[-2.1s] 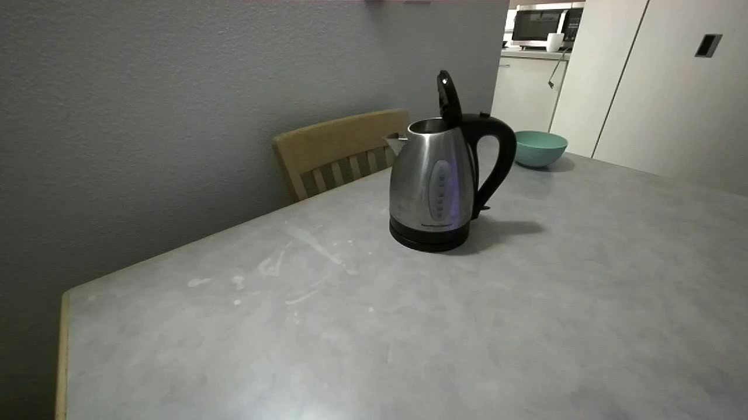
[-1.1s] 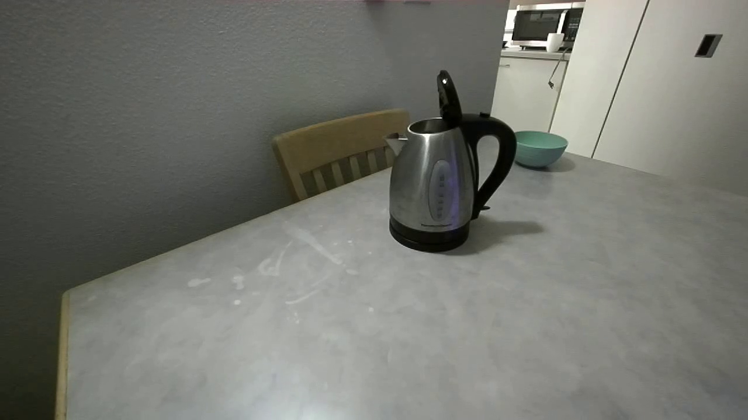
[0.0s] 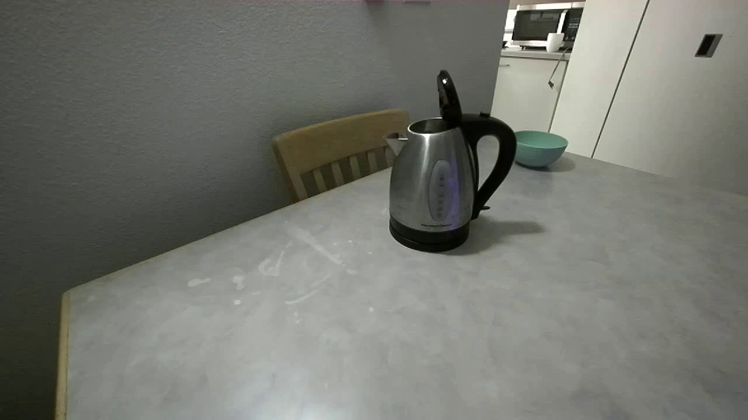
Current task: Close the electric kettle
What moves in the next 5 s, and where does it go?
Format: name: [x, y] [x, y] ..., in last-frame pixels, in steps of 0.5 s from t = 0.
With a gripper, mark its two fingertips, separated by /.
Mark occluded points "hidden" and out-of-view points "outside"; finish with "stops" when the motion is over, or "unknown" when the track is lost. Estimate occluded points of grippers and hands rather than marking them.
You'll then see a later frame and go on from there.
gripper: outside outside outside outside [628, 24]/[580, 11] [546, 36]/[502, 28] [530, 43]/[488, 35] [534, 50]/[494, 44] [506, 73]/[490, 71] [465, 77]/[465, 77] [451, 81]/[450, 81]

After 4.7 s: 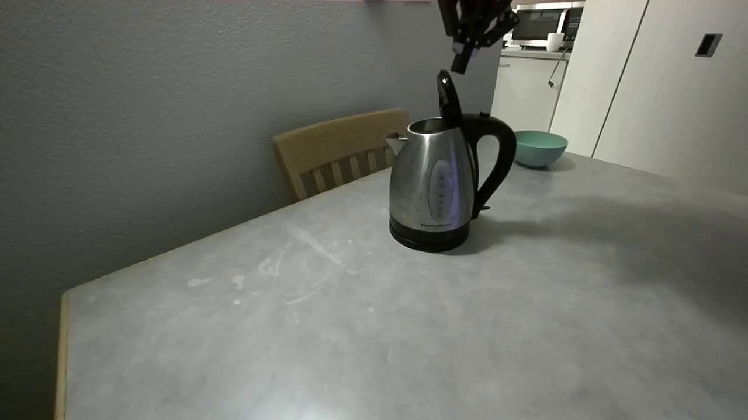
black kettle lid: [449, 98] [442, 110] [435, 122] [444, 121] [445, 107] [447, 106] [439, 116] [438, 124] stops
gripper: [458, 74]/[457, 74] [449, 94]/[448, 94] [439, 123]/[439, 123] [455, 122]/[455, 122] [460, 107]/[460, 107] [453, 94]/[452, 94] [438, 108]/[438, 108] [435, 122]/[435, 122] [430, 85]/[430, 85] [444, 19]/[442, 19] [467, 23]/[437, 26]

